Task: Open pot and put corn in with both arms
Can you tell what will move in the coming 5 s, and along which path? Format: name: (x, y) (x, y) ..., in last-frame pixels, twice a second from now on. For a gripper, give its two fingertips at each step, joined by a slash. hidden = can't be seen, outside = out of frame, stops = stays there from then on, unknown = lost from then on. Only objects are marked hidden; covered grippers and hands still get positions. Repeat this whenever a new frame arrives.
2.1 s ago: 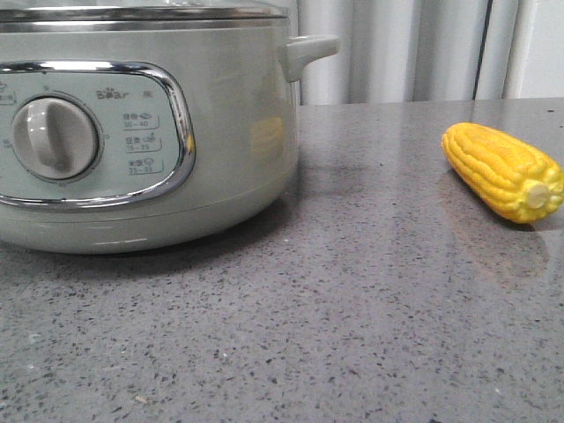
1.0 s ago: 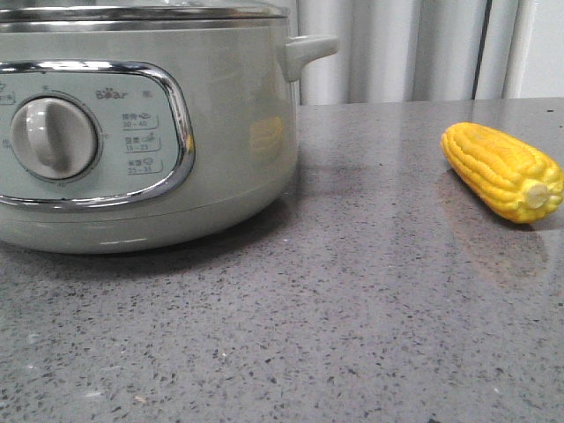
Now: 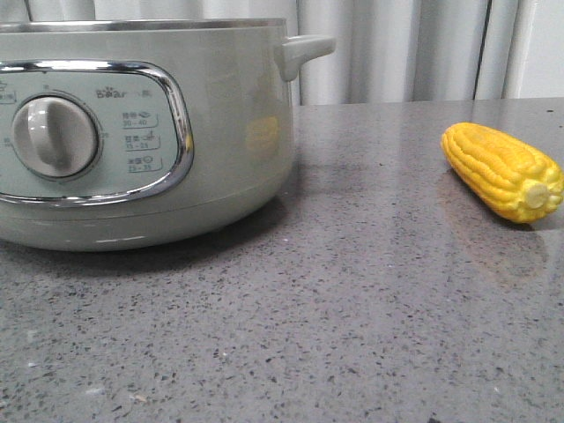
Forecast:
yellow corn cob: (504, 172) (504, 172) (504, 172) (504, 172) (504, 172) (504, 172) (504, 172) (504, 172) (504, 172) (495, 62) hidden
right gripper: outside outside outside outside outside outside outside (542, 100)/(562, 106) (456, 139)/(552, 146) (461, 72)/(544, 67) outside

